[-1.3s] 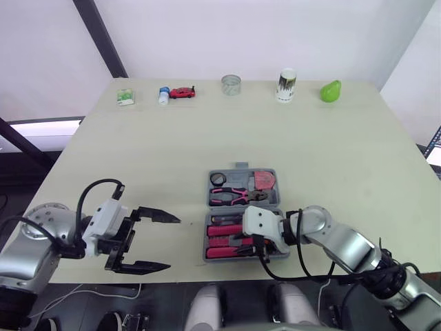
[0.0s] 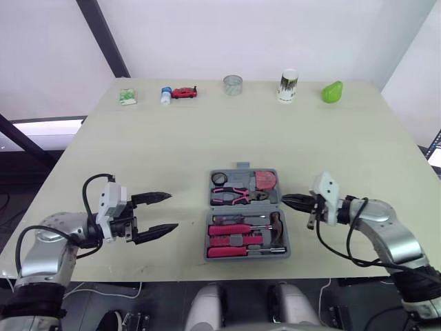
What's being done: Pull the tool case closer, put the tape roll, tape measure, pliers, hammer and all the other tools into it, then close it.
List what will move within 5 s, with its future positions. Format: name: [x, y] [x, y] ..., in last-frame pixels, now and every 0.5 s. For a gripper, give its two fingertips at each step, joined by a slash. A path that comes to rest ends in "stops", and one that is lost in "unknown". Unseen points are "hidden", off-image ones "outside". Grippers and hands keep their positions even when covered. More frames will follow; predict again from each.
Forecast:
grey tool case: [247, 214] [246, 214] [246, 214] [247, 214] [248, 214] [248, 220] [247, 226] stops
left gripper: [172, 196]/[178, 225] [188, 203]/[192, 212] [199, 209]/[200, 212] [211, 209]/[211, 210] [215, 208]/[215, 210] [214, 212]/[214, 214] [213, 219]/[213, 220] [212, 223]/[212, 225] [212, 223]/[212, 225] [213, 222]/[213, 223] [211, 219]/[211, 221]
right gripper: [281, 197]/[281, 200] [287, 207]/[287, 209] [281, 207]/[281, 208] [277, 207]/[277, 208] [278, 207]/[278, 209] [278, 212]/[278, 213] [278, 217]/[278, 218] [278, 221]/[278, 223] [278, 220]/[278, 222] [278, 219]/[278, 221] [284, 215]/[284, 217]

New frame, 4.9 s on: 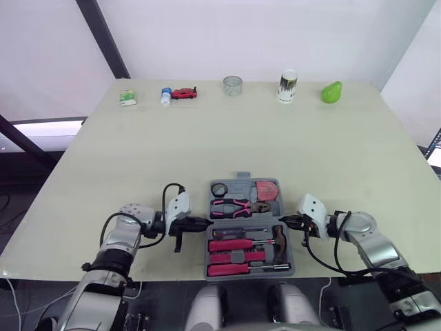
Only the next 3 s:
grey tool case: [248, 229] [248, 229] [248, 229] [245, 230] [245, 230] [245, 232] [246, 247]
left gripper: [214, 222]/[214, 223] [208, 219]/[208, 221] [225, 251]/[225, 254] [227, 260]/[227, 263] [228, 262]/[227, 264] [222, 261]/[221, 263] [195, 263]/[195, 265]
right gripper: [278, 219]/[278, 220] [300, 202]/[298, 206] [290, 186]/[280, 194] [274, 191]/[269, 192] [266, 191]/[260, 190] [265, 190]/[264, 189] [269, 201]/[278, 213]

